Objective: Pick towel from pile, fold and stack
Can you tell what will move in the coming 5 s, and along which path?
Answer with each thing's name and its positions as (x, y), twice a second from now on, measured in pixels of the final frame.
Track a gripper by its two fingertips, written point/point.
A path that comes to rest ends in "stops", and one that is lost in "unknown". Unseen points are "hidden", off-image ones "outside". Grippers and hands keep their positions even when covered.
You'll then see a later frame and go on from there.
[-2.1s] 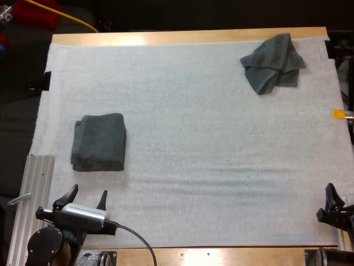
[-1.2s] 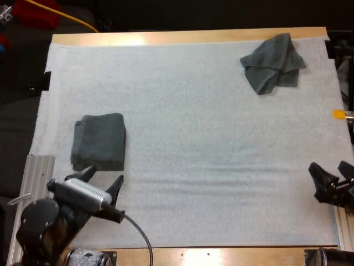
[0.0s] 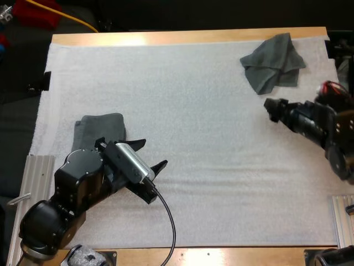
dark gray towel: (273, 64) (273, 64) (273, 64) (273, 64) (273, 64) (270, 69) (264, 80) (251, 98) stops
robot's right gripper: (269, 104)/(295, 103) (260, 77)/(284, 81) (259, 76)/(281, 82) (251, 70)/(270, 78) (258, 73)/(262, 75) (263, 67)/(264, 67) (265, 52)/(266, 52) (257, 71)/(257, 71) (242, 86)/(263, 78) (242, 97)/(262, 96) (233, 92)/(251, 96)

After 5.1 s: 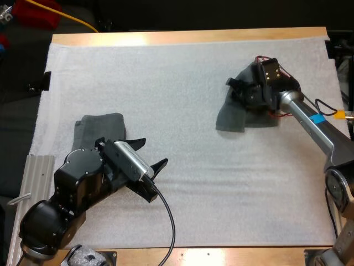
dark gray towel: (251, 98) (251, 97) (256, 95) (225, 94) (192, 119) (204, 139) (218, 135) stops
robot's left gripper: (147, 143)/(167, 159) (147, 143)/(167, 159) (147, 143)/(167, 159) (147, 143)/(167, 159) (147, 143)/(167, 159) (147, 143)/(167, 159) (147, 143)/(167, 159) (147, 143)/(167, 159) (145, 151)/(165, 166) (142, 164)/(162, 175) (144, 170)/(163, 181)
robot's right gripper: (235, 91)/(253, 96) (244, 87)/(246, 87) (249, 67)/(250, 67) (226, 59)/(227, 58) (194, 98)/(194, 97) (237, 120)/(237, 120) (247, 115)/(254, 113) (249, 119)/(273, 113) (262, 138)/(287, 131) (259, 154)/(282, 149) (255, 149)/(276, 150)

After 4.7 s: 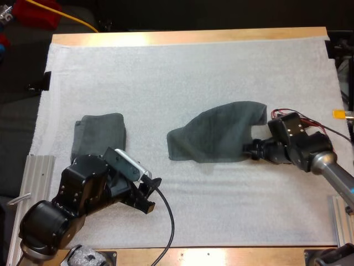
dark gray towel: (219, 134) (219, 134) (219, 134) (220, 135) (223, 136) (229, 141) (230, 142) (230, 142) (230, 142) (230, 142) (228, 139)
robot's left gripper: (141, 167)/(161, 178) (144, 170)/(163, 182) (144, 170)/(163, 182) (144, 170)/(163, 182) (145, 169)/(164, 181) (165, 162)/(184, 170) (171, 155)/(190, 161) (174, 159)/(192, 164) (181, 155)/(196, 160) (188, 157)/(188, 157) (179, 145)/(180, 145)
robot's right gripper: (253, 152)/(276, 148) (254, 145)/(274, 148) (246, 146)/(263, 150) (250, 147)/(259, 149) (260, 155)/(260, 155) (272, 166)/(273, 166) (272, 167)/(273, 167) (272, 167)/(273, 167) (272, 167)/(273, 167) (272, 167)/(273, 167) (276, 150)/(276, 150)

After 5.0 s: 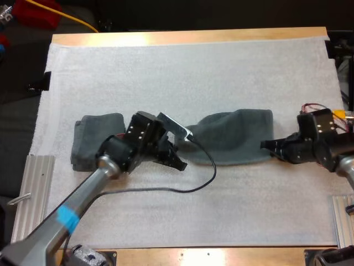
dark gray towel: (228, 139) (220, 145) (214, 162) (209, 185) (207, 191) (206, 181) (206, 176) (206, 173) (206, 169) stops
robot's left gripper: (179, 145)/(180, 145) (170, 141)/(171, 141) (167, 162)/(167, 162) (149, 184)/(149, 184) (158, 170)/(158, 170) (163, 147)/(164, 147) (161, 137)/(162, 137) (165, 131)/(166, 132) (157, 123)/(178, 125) (154, 107)/(177, 111) (139, 115)/(164, 120)
robot's right gripper: (276, 150)/(276, 150) (274, 137)/(274, 137) (270, 149)/(270, 148) (259, 179)/(260, 179) (247, 170)/(248, 169) (250, 141)/(250, 141) (254, 133)/(255, 133) (253, 124)/(255, 124) (239, 111)/(256, 113) (242, 108)/(259, 106) (260, 124)/(280, 120)

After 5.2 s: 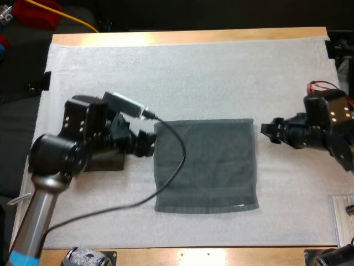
robot's left gripper: (132, 125)/(157, 131) (118, 163)/(143, 169) (109, 188)/(134, 194) (105, 198)/(131, 204) (109, 210)/(134, 214) (116, 210)/(140, 214) (116, 209)/(140, 213) (117, 207)/(140, 211) stops
robot's right gripper: (267, 130)/(287, 126) (279, 145)/(301, 141) (290, 164)/(313, 159) (291, 197)/(312, 194) (277, 207)/(295, 206) (264, 197)/(280, 198) (256, 196)/(271, 198) (250, 200)/(264, 204) (247, 201)/(261, 206) (247, 201)/(259, 206) (255, 203)/(256, 204)

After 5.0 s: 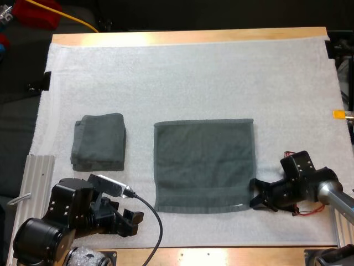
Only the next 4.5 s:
dark gray towel: (205, 166) (207, 166) (207, 166) (207, 166) (207, 166) (207, 167) (207, 168) (206, 172) (206, 174) (205, 164)
robot's left gripper: (119, 207)/(142, 212) (133, 205)/(153, 208) (149, 201)/(167, 200) (157, 204)/(174, 201) (163, 210)/(179, 204) (168, 211)/(181, 204) (173, 209)/(173, 208) (165, 218)/(166, 218) (168, 212)/(168, 212) (172, 184)/(172, 184)
robot's right gripper: (255, 203)/(256, 204) (265, 203)/(265, 204) (265, 204)/(266, 204) (265, 204)/(266, 204) (265, 204)/(266, 204) (265, 204)/(266, 204) (265, 204)/(266, 204) (267, 205)/(267, 205) (265, 199)/(266, 199) (252, 165)/(252, 166)

